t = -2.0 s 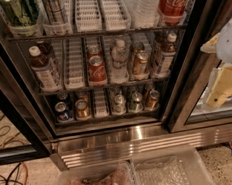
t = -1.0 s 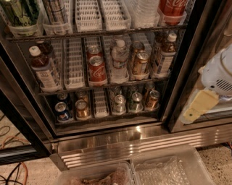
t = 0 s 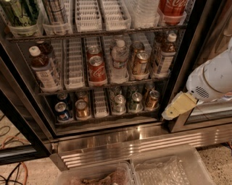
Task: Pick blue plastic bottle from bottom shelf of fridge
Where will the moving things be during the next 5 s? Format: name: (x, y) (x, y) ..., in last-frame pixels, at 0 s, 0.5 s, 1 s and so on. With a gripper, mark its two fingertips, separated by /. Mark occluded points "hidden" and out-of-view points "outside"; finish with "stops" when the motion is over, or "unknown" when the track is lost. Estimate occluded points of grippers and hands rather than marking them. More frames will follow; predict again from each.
robot gripper: (164, 116)/(191, 78) (159, 107)/(188, 75) (154, 98)/(186, 72) (150, 94)/(184, 73) (146, 99)/(182, 81) (142, 104)/(180, 88) (147, 96)/(189, 84) (148, 95)/(192, 84) (148, 92)/(192, 85) (150, 86)/(196, 80) (149, 81)/(195, 77)

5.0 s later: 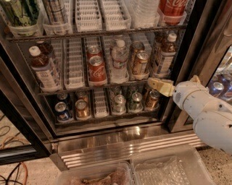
robot gripper: (149, 81)/(195, 77) (142, 83)/(187, 79) (136, 86)/(179, 81) (131, 86)/(174, 81) (129, 83)/(173, 78) (128, 81)/(171, 78) (134, 79)/(169, 76) (141, 74)/(169, 73) (146, 70)/(173, 69) (148, 68)/(177, 68) (149, 67)/(176, 67)

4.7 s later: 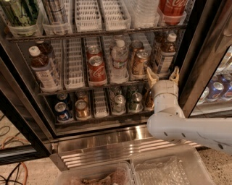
robot gripper: (148, 68)/(177, 67) (149, 67)/(175, 67) (150, 65)/(174, 65) (151, 63)/(174, 64) (152, 62)/(173, 61) (152, 61)/(173, 61) (152, 61)/(174, 61) (152, 61)/(174, 61) (152, 57)/(174, 57) (151, 54)/(174, 54) (149, 57)/(173, 57)

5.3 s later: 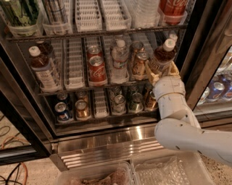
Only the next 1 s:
blue-labeled plastic tea bottle: (161, 61) (160, 62) (157, 64)
robot gripper: (147, 62)/(172, 63) (144, 65)/(170, 64) (137, 71)/(167, 69)

